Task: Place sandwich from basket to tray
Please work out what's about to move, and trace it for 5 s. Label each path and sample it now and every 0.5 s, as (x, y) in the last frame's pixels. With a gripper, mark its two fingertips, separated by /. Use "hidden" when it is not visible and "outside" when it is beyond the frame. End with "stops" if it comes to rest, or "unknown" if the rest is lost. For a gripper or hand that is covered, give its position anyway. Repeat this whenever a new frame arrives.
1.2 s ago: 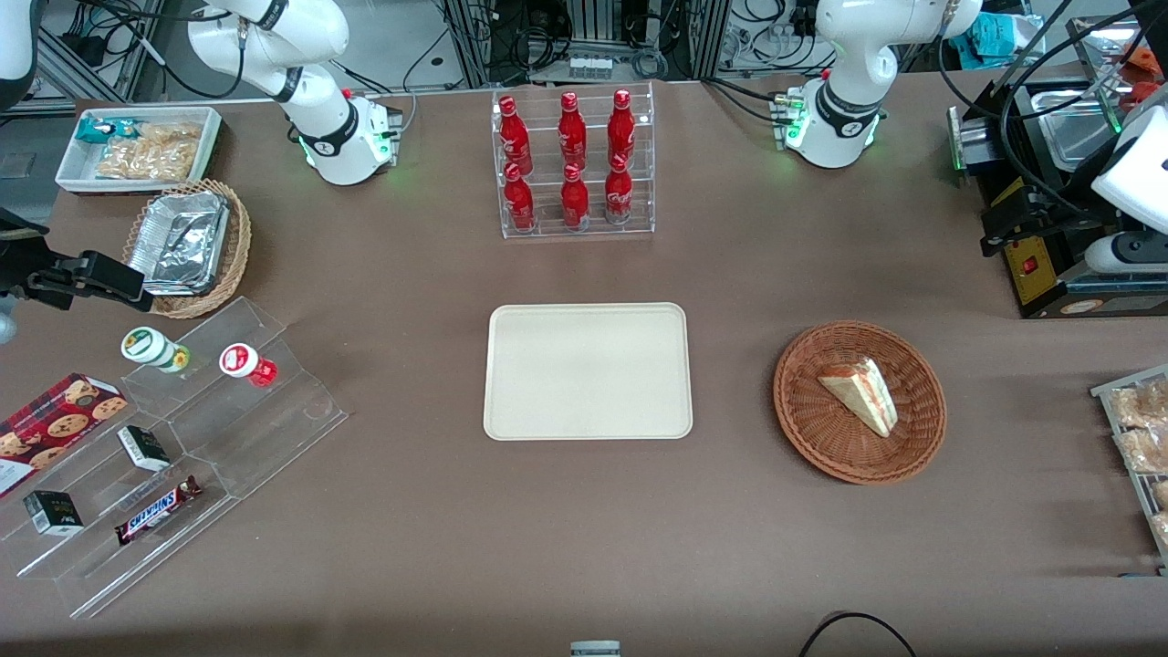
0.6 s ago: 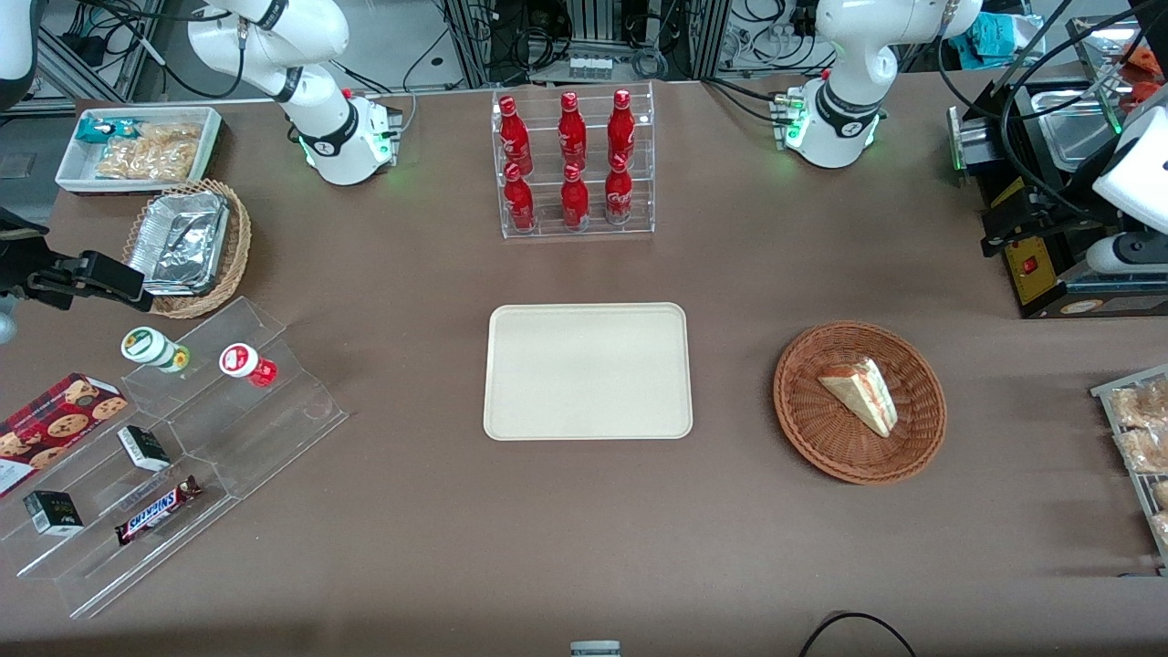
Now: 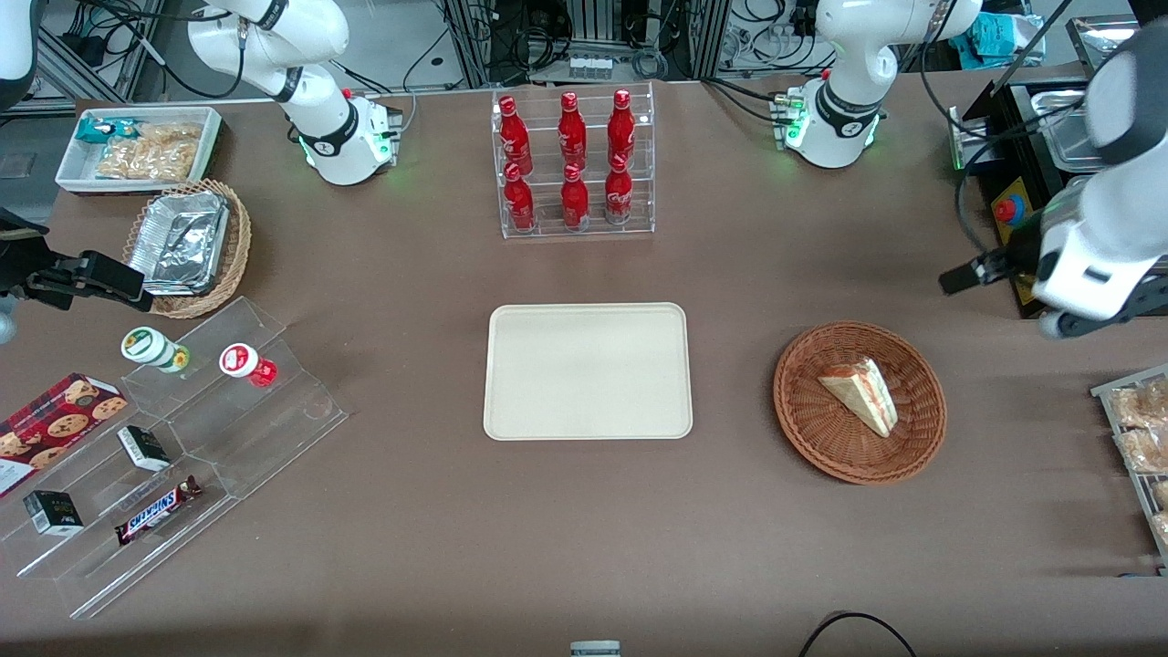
triangular sandwich: (861, 394) (861, 394) (861, 394) (861, 394) (861, 394) (858, 395) (837, 396) (794, 393) (664, 377) (592, 379) (579, 374)
gripper: (946, 285)/(1008, 260) (884, 351)/(921, 316) (864, 396)/(893, 357) (870, 409)/(898, 369) (865, 407)/(891, 366) (846, 396)/(872, 358) (839, 386)/(850, 371) (784, 370)/(794, 361) (644, 345)/(656, 340) (582, 353)/(594, 352) (575, 351)/(587, 349)

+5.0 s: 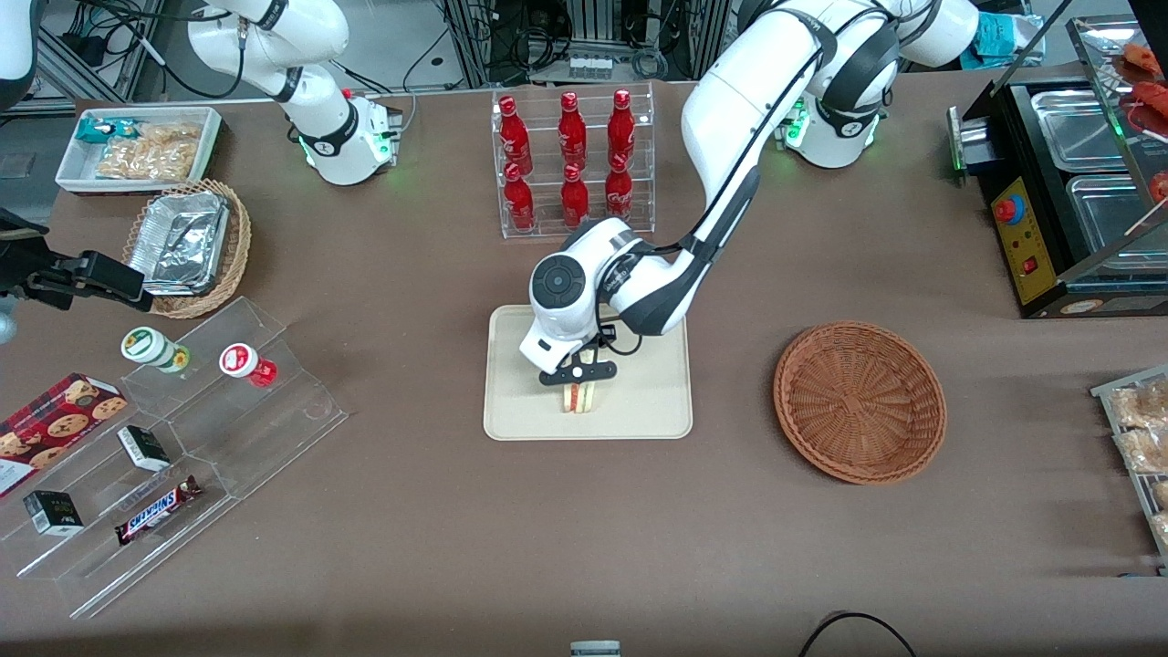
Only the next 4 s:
gripper: (575, 351)/(587, 349) (579, 348)/(594, 346) (584, 346)/(632, 333) (716, 317)/(779, 303) (870, 272)/(941, 261) (941, 250)/(1015, 237) (966, 249)/(1040, 237) (965, 249)/(1040, 237) (972, 255)/(1050, 247)

